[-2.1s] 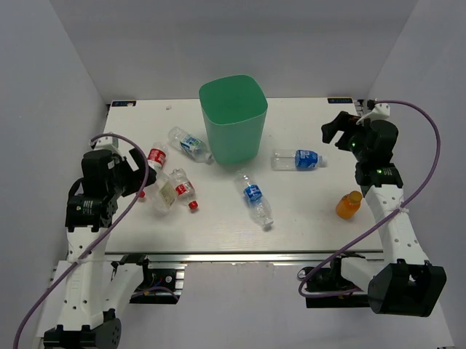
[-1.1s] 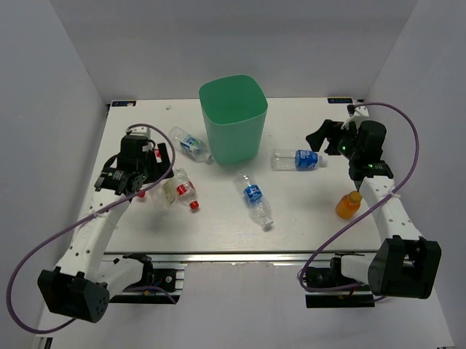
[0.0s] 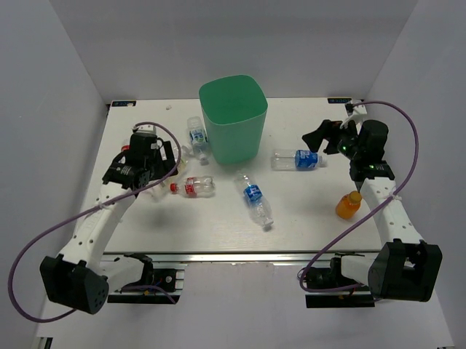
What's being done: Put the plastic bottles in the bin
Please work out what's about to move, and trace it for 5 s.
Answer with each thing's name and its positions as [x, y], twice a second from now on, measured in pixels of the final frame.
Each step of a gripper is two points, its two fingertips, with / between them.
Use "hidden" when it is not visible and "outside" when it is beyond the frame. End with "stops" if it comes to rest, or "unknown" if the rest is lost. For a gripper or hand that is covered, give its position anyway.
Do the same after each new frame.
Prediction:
large clear bottle with beige label: [167, 174] [166, 176] [166, 177] [166, 179] [164, 174] [168, 120] [201, 80] [238, 98] [242, 123] [239, 129] [242, 128]
slim water bottle with blue label: [255, 200] [255, 200] [255, 200] [255, 200] [255, 200] [255, 200] [255, 200] [255, 200] [255, 200] [256, 199] [250, 151]
robot's left gripper: [148, 172]/[173, 167] [169, 150]/[191, 155] [175, 148]/[194, 157] [169, 158]/[188, 165] [170, 159]/[184, 164] [157, 85]/[176, 86] outside [232, 58]/[249, 59] [209, 45]/[236, 45] [150, 141]/[172, 128] [146, 177]/[166, 161]
robot's right gripper: [303, 136]/[322, 134] [295, 142]/[311, 138] [296, 141]/[313, 137] [298, 140]/[315, 135] [299, 139]/[316, 135] [300, 140]/[318, 134] [283, 158]/[297, 143] [265, 174]/[278, 157] [248, 187]/[264, 175] [244, 194]/[261, 184] [234, 178]/[243, 168]

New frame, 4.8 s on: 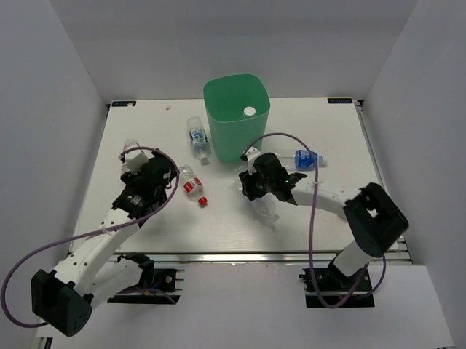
slim water bottle with blue label: [257, 197] [241, 90] [220, 83] [232, 103] [241, 109] stops
small bottle with red label and cap: [191, 185] [191, 185] [191, 185] [191, 185] [191, 185] [191, 182] [196, 118] [216, 89] [237, 103] hidden hidden
robot's left gripper: [147, 179]/[167, 163] [150, 178]/[170, 163] [160, 185]/[179, 171] [163, 186]/[182, 172] [173, 188]/[192, 175] [185, 186]/[198, 178] [176, 132]/[189, 126] [224, 62]/[237, 66] [233, 74]/[253, 82] [189, 83]/[214, 83] [154, 168]/[177, 159]
robot's right gripper: [243, 192]/[253, 185] [225, 95]/[236, 82] [219, 78]/[230, 66] [215, 83]/[230, 64] [246, 83]/[267, 68] [290, 129]/[315, 125] [296, 135]/[320, 133] [294, 143]/[317, 141] [299, 148]/[323, 145] [289, 158]/[299, 138] [291, 164]/[295, 145]

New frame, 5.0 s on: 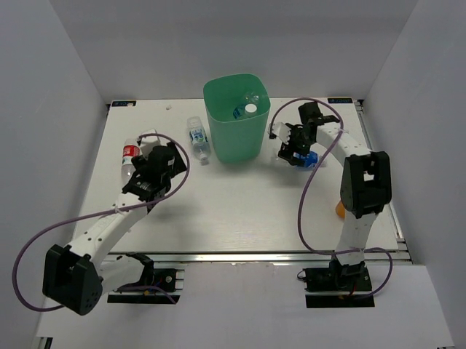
wide clear bottle with blue label: [299, 158] [298, 155] [308, 82] [265, 78] [247, 77] [232, 81] hidden [227, 128] stops
clear bottle with blue-green label: [199, 140] [199, 140] [199, 140] [199, 140] [199, 140] [199, 140] [199, 140] [199, 140] [199, 140] [193, 136] [180, 87]
robot's left gripper: [154, 168]/[176, 159] [148, 168]/[170, 156] [146, 169]/[168, 157] [146, 177]/[168, 165] [146, 179]/[167, 167] [148, 181]/[169, 169] [148, 180]/[169, 168] [160, 147]/[180, 135] [184, 129]/[202, 121] [188, 135]/[200, 130] [167, 76]/[182, 70]
robot's right gripper: [291, 164]/[295, 145] [290, 161]/[293, 151] [297, 83]/[311, 72] [249, 57]/[261, 46] [236, 86]/[251, 70] [236, 88]/[242, 80] [232, 102]/[238, 90] [250, 77]/[272, 57] [291, 105]/[318, 95] [289, 114]/[315, 104] [294, 119]/[321, 109]

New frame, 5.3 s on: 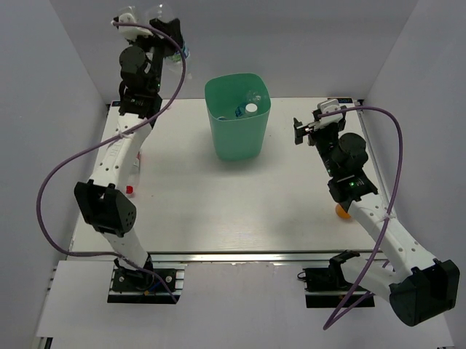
clear bottle with blue-green label: [172, 40] [236, 65] [237, 83] [230, 103] [229, 103] [229, 103] [229, 103] [229, 103] [229, 103] [228, 106] [227, 109]
tall bottle with red label and cap: [130, 166] [130, 166] [130, 166] [130, 166] [130, 166] [131, 165] [133, 160] [161, 113] [218, 53] [249, 77] [251, 95]
robot's left gripper: [161, 26]/[179, 20] [237, 54]/[252, 58] [236, 69]/[253, 77] [229, 62]/[250, 71] [142, 77]/[167, 71] [120, 158]/[140, 149] [127, 168]/[145, 161] [150, 111]/[163, 107] [224, 40]/[233, 43] [245, 70]/[256, 73] [256, 87]/[272, 96]
robot's right gripper: [295, 117]/[322, 107] [298, 116]/[326, 105] [299, 116]/[327, 105] [297, 117]/[324, 107] [294, 124]/[319, 116] [288, 129]/[312, 120] [286, 131]/[310, 122] [286, 131]/[310, 121] [290, 129]/[315, 119] [293, 131]/[318, 121] [292, 132]/[317, 122]

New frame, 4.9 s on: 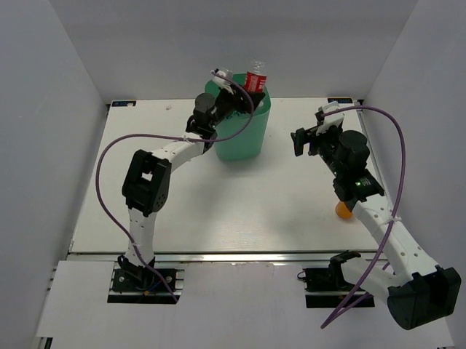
tall bottle with red label and cap: [253, 89] [246, 108] [241, 114] [241, 113] [241, 113] [241, 113] [241, 113] [241, 115] stops
orange juice bottle: [349, 205] [349, 205] [349, 205] [349, 205] [349, 205] [345, 197] [298, 95] [254, 82] [247, 90] [254, 99] [258, 106]
robot's left gripper: [252, 87]/[264, 93] [249, 84]/[267, 94] [222, 57]/[246, 61] [146, 131]/[165, 120] [149, 133]/[165, 118] [151, 134]/[166, 119] [151, 142]/[166, 128] [151, 149]/[166, 135] stops
robot's right gripper: [292, 132]/[317, 122] [292, 133]/[317, 123] [325, 140]/[352, 144] [351, 179]/[375, 192] [343, 194]/[366, 206] [343, 195]/[359, 203] [307, 97]/[325, 95] [240, 75]/[256, 67] [239, 84]/[255, 76] [239, 87]/[261, 76] [241, 87]/[262, 74]

